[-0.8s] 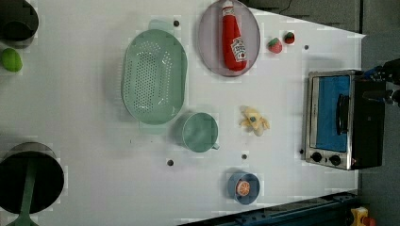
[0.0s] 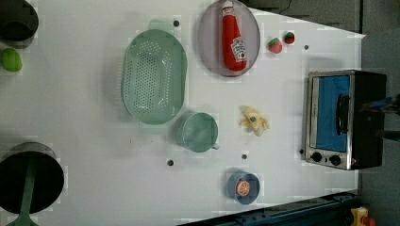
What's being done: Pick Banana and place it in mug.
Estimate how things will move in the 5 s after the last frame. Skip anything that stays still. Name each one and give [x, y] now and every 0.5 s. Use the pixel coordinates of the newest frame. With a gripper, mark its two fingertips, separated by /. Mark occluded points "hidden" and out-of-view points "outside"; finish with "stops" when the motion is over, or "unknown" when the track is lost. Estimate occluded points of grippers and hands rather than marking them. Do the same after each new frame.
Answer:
yellow peeled toy banana: [254, 120] [254, 120] [254, 120] [254, 120] [255, 118] [260, 116] [283, 116] [306, 116] [314, 120] [257, 135] [224, 132]
black robot gripper: [361, 108]/[376, 134] [326, 112]/[335, 129] [291, 116]/[293, 125] [256, 120]/[252, 121] [255, 118]/[251, 120] [259, 117]/[256, 121] [280, 118]/[277, 121] [301, 119]/[298, 121] [309, 124]/[305, 126] [255, 137]/[251, 141] [221, 134]/[218, 137]

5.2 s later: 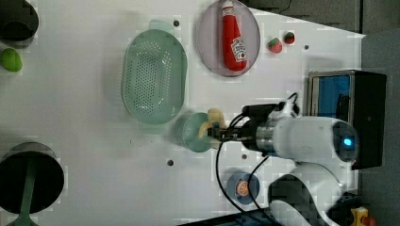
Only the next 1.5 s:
yellow peeled toy banana: [214, 128] [203, 130] [196, 132] [196, 132]
black robot gripper: [212, 130]/[208, 132] [203, 142]/[199, 144] [219, 137]/[214, 137] [319, 104]/[333, 115]

